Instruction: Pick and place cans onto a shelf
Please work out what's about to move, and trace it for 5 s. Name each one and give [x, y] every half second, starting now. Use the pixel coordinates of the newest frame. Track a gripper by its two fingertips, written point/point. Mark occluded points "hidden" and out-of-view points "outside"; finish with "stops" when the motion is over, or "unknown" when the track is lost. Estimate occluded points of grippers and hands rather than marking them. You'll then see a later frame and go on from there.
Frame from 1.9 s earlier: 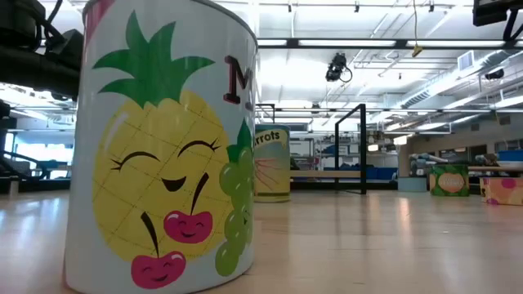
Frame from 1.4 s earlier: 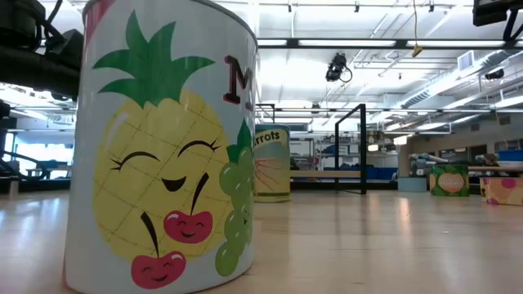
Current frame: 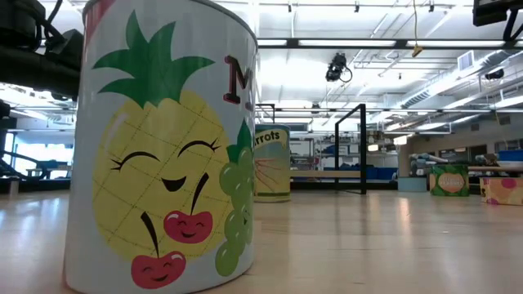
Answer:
yellow carrots can: [266, 163] [266, 163] [266, 163] [266, 163] [266, 163] [266, 163] [266, 163] [266, 163] [285, 166] [326, 171] [335, 177]
robot's right gripper: outside outside outside outside [408, 27]/[408, 28] [354, 33]/[354, 33] [277, 32]/[277, 46] [252, 101]/[255, 112] [251, 126]/[255, 139] [275, 126]/[270, 131] [326, 140]/[308, 136]

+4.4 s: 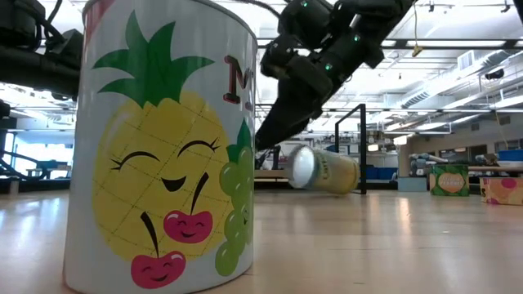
yellow carrots can: [324, 170] [333, 176] [340, 177] [304, 139] [268, 100] [258, 113] [262, 141] [264, 146] stops
robot's right gripper: [262, 134]/[261, 143] [325, 129]/[307, 125] [340, 174]/[319, 172] [344, 185]/[325, 184] [250, 86]/[255, 92] [244, 99]/[264, 107] [244, 122]/[265, 127] [246, 124]/[270, 128] [250, 86]/[272, 94] [279, 104]/[292, 101] [277, 134]/[289, 123]

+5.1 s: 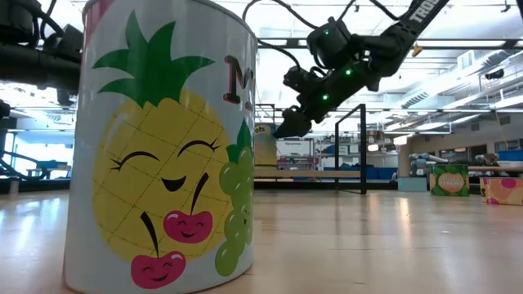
robot's left gripper: [129, 88]/[130, 88] [142, 75]/[142, 74] [120, 79]/[128, 77] [104, 98]/[135, 91] [102, 126]/[135, 123] [98, 138]/[131, 137] [106, 140]/[138, 140] [104, 148]/[137, 152] [110, 144]/[143, 145] [106, 144]/[139, 146] [105, 146]/[138, 149]
robot's right gripper: [274, 134]/[287, 123] [274, 92]/[287, 84] [281, 80]/[291, 73] [283, 84]/[294, 79] [282, 83]/[293, 80] [288, 88]/[296, 85] stops

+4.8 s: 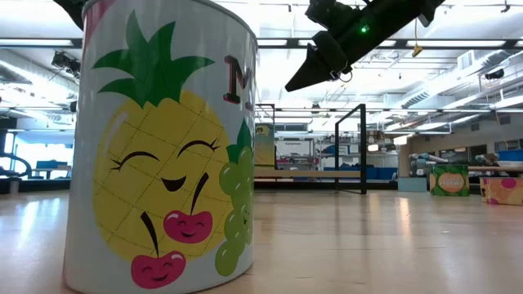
robot's left gripper: [107, 144]/[139, 146] [107, 149]/[139, 152] [102, 140]/[129, 143] [131, 54]/[152, 47] [211, 43]/[227, 32] [247, 86]/[260, 79] [250, 118]/[260, 111] [257, 133]/[262, 131] [261, 130]/[264, 132] [262, 137]/[264, 138] [263, 138]/[264, 139]
robot's right gripper: [287, 89]/[297, 87] [288, 90]/[297, 87] [293, 90]/[301, 87] [308, 56]/[315, 58] [320, 70]/[325, 70] [328, 80]/[333, 80] stops

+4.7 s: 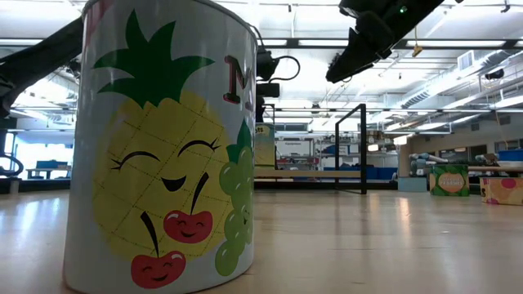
robot's left gripper: [263, 138]/[264, 139] [262, 139]/[263, 139] [259, 140]/[260, 138] [262, 139]/[263, 138] [261, 139]/[262, 139] [261, 139]/[262, 139] [261, 123]/[263, 122] [247, 73]/[251, 61] [234, 12]/outside outside [116, 1]/outside
robot's right gripper: [329, 80]/[332, 81] [328, 80]/[332, 81] [329, 80]/[332, 81] [328, 80]/[332, 81] [328, 80]/[332, 81] [329, 80]/[332, 81] [328, 80]/[331, 81] [324, 75]/[326, 72] [367, 49]/[365, 50] [375, 9]/[362, 38] outside

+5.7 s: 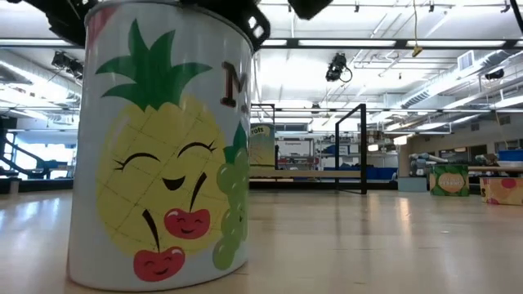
white mixed fruit can: [161, 146] [162, 145] [188, 124] [284, 53] [302, 101] [304, 134] [302, 144] [297, 143] stops
robot's left gripper: [112, 58]/[75, 22] [118, 54]/[84, 16] [118, 55]/[85, 21] [129, 64]/[105, 44] [140, 63]/[118, 50] [149, 61]/[135, 53] [160, 68]/[155, 62] [163, 65]/[158, 58] [166, 61]/[161, 52] [166, 61]/[161, 52] [170, 57]/[167, 45]
robot's right gripper: outside/[164, 73] [191, 27]/[158, 91] [213, 9]/[185, 63] [285, 36]/[290, 38] [285, 91]/[297, 89] [292, 121]/[306, 122] [295, 131]/[310, 132] [289, 117]/[301, 117] [278, 127]/[289, 129] [284, 128]/[296, 129] [285, 129]/[293, 128]

